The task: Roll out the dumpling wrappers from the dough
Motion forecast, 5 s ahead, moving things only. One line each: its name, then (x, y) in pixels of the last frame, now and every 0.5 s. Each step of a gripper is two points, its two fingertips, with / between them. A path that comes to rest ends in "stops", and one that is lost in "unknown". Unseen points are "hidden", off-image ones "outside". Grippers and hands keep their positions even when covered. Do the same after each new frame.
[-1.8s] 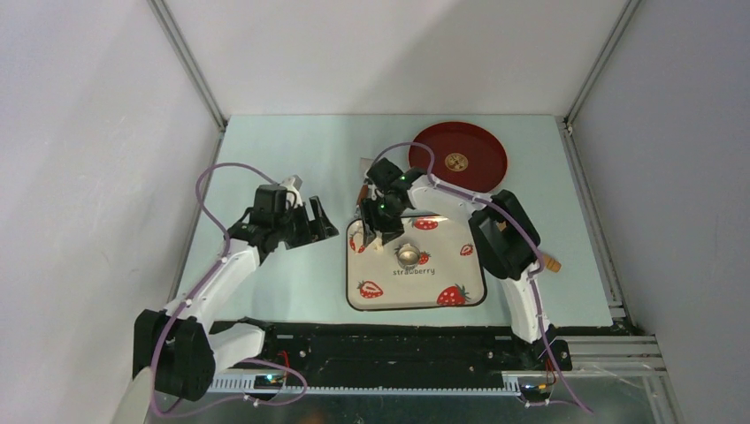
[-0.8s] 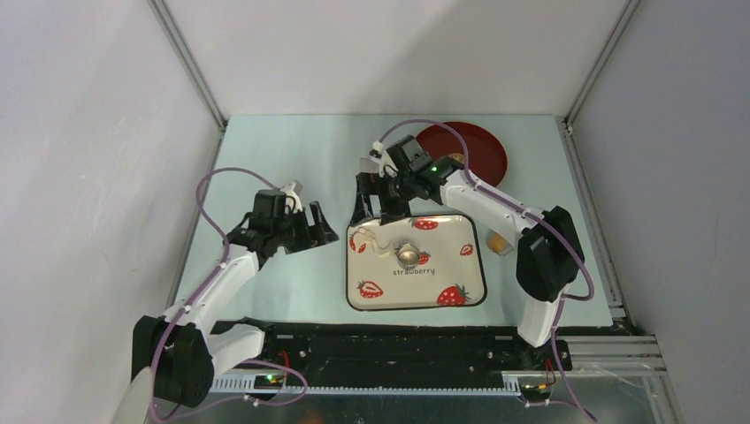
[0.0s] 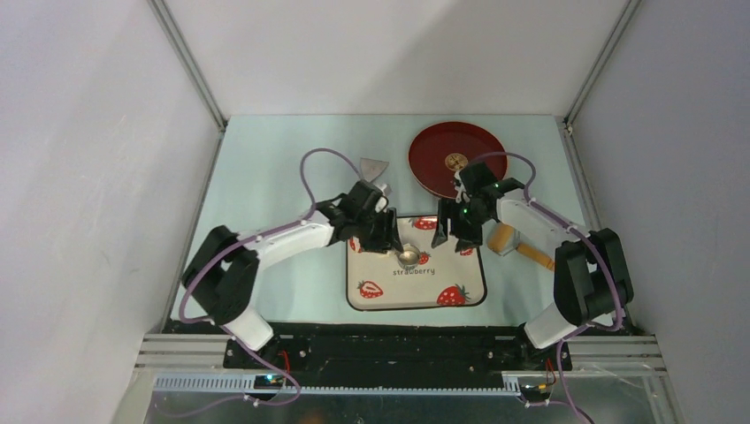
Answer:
metal ring cutter: (408, 254) (408, 254) (408, 254) (408, 254) (409, 252) (375, 239) (333, 228) (306, 243) stops
robot's left gripper: (388, 250)/(402, 249) (394, 256)/(403, 256) (399, 255)/(400, 255) (399, 255)/(399, 255) (401, 250)/(401, 250) (394, 238)/(394, 238) (315, 231)/(315, 231) (294, 248)/(298, 246) (279, 239)/(297, 231) (328, 192)/(350, 189) (353, 193)/(373, 191)
robot's right gripper: (433, 245)/(454, 249) (441, 250)/(462, 255) (441, 252)/(462, 258) (442, 258)/(463, 263) (441, 259)/(462, 264) (441, 259)/(462, 265) (438, 259)/(464, 266) (442, 248)/(468, 257) (446, 225)/(471, 234) (440, 170)/(466, 177) (435, 176)/(460, 182)

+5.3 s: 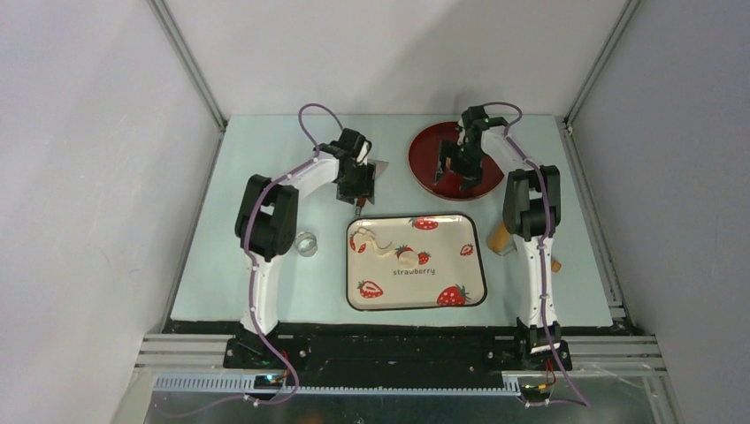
metal scraper with wooden handle: (368, 183) (372, 182) (376, 181) (379, 180) (379, 181) (379, 182) (378, 164) (375, 175) (368, 242) (367, 274) (369, 282)
robot's left gripper: (355, 202)/(373, 202) (363, 204)/(367, 204) (361, 193)/(366, 193) (354, 185)/(366, 186) (364, 198)/(384, 200) (372, 202)/(379, 203) (373, 200)/(375, 200) (363, 186)/(367, 187) (348, 268)/(353, 270) (348, 297)/(352, 299) (348, 306)/(352, 308)
robot's right gripper: (436, 183)/(460, 190) (436, 190)/(460, 198) (433, 203)/(458, 210) (433, 198)/(458, 205) (440, 200)/(464, 209) (443, 199)/(467, 209) (444, 198)/(467, 208) (445, 199)/(470, 210) (452, 224)/(478, 234) (453, 211)/(479, 220) (454, 195)/(463, 197)

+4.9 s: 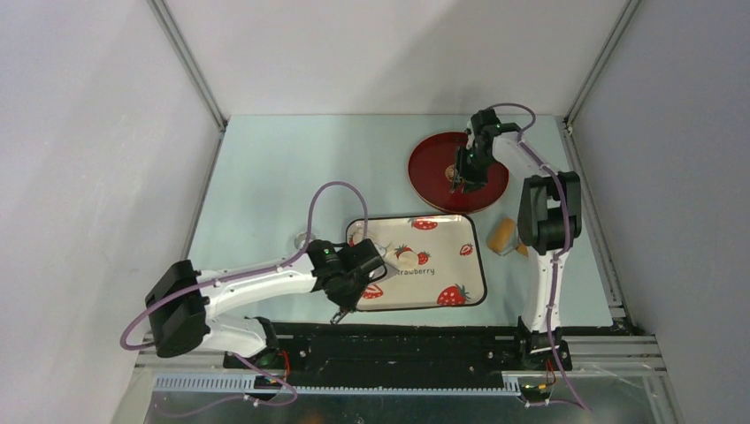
metal scraper with wooden handle: (368, 281) (373, 287) (374, 289) (374, 292) (374, 294) (376, 295) (377, 291) (378, 288) stops
robot's right gripper: (453, 189)/(463, 192) (459, 217)/(463, 218) (455, 211)/(478, 217) (474, 250)/(488, 256) (470, 271)/(481, 277) (472, 270)/(472, 270) stops

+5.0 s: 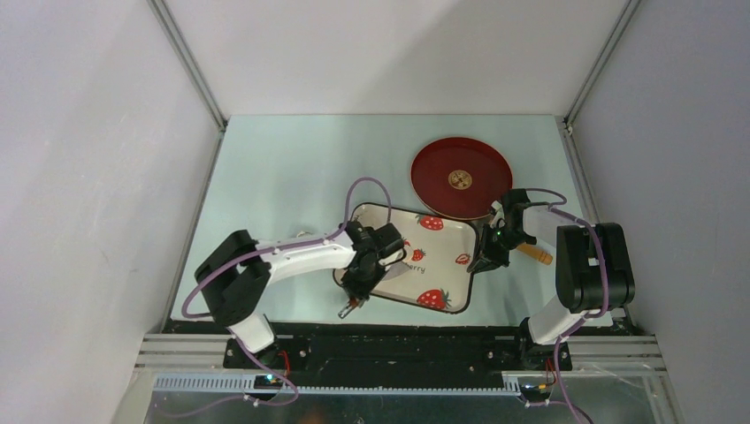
metal scraper with wooden handle: (380, 282) (380, 282) (383, 280) (390, 275) (396, 267) (395, 251) (395, 242) (384, 221) (375, 210) (384, 204) (406, 202)
round dough wrapper: (401, 257) (401, 257) (402, 256) (405, 255) (410, 251) (410, 234) (409, 224) (394, 201) (385, 187) (393, 182) (418, 183)
robot's left gripper: (356, 300)/(359, 303) (349, 305)/(353, 308) (358, 298)/(362, 301) (366, 293)/(369, 295) (370, 286)/(374, 288) (370, 272)/(373, 275) (370, 263)/(374, 266) (360, 243)/(364, 245) (353, 237)/(357, 239) (361, 230)/(365, 232) (389, 225)/(393, 226)
robot's right gripper: (470, 271)/(471, 271) (470, 271)/(471, 271) (470, 271)/(471, 271) (470, 271)/(471, 271) (466, 267)/(475, 271) (459, 245)/(480, 255) (459, 224)/(481, 233) (428, 184)/(449, 188) (416, 209)/(430, 210) (415, 206)/(432, 209) (449, 206)/(451, 207)

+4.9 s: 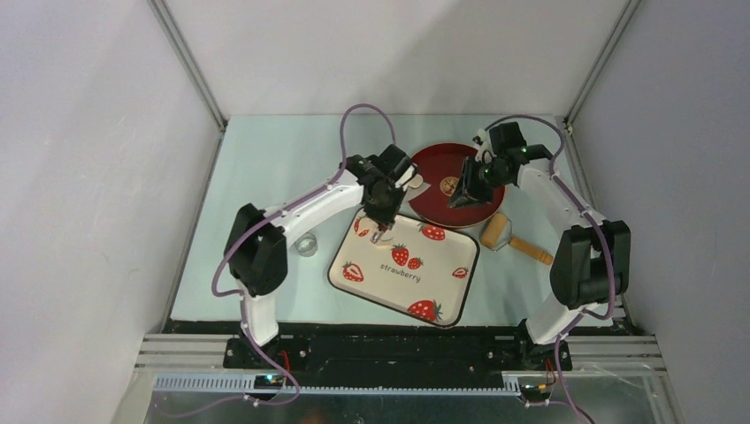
metal scraper with wooden handle: (403, 201) (430, 208) (434, 206) (434, 206) (434, 206) (434, 207) (434, 207) (428, 203) (414, 198) (365, 191) (334, 190)
round dough wrapper: (415, 182) (442, 193) (444, 201) stops
robot's left gripper: (385, 224)/(389, 226) (415, 230)/(419, 232) (419, 229)/(423, 231) (419, 228)/(423, 230) (418, 230)/(422, 231) (418, 229)/(422, 231) (416, 229)/(420, 231) (411, 225)/(415, 227) (398, 215)/(402, 217) (356, 202)/(360, 204) (318, 199)/(322, 200)
robot's right gripper: (449, 204)/(453, 205) (438, 204)/(438, 204) (437, 216)/(437, 216) (443, 211)/(443, 211) (440, 210)/(440, 210) (441, 207)/(441, 207) (443, 207)/(443, 207) (444, 209)/(444, 209) (444, 210)/(444, 210) (447, 202)/(453, 204) (465, 222)/(477, 227)

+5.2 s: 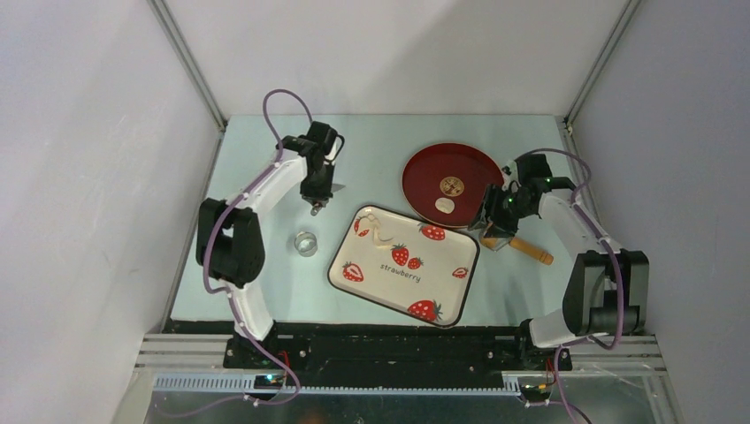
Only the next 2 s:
metal scraper with wooden handle: (327, 191) (329, 205) stops
robot's left gripper: (318, 203)/(323, 204) (315, 214)/(328, 215) (320, 192)/(348, 189) (277, 190)/(306, 181) (245, 220)/(278, 213)
robot's right gripper: (470, 228)/(484, 235) (478, 224)/(493, 233) (476, 220)/(498, 232) (484, 217)/(513, 226) (504, 238)/(535, 246)

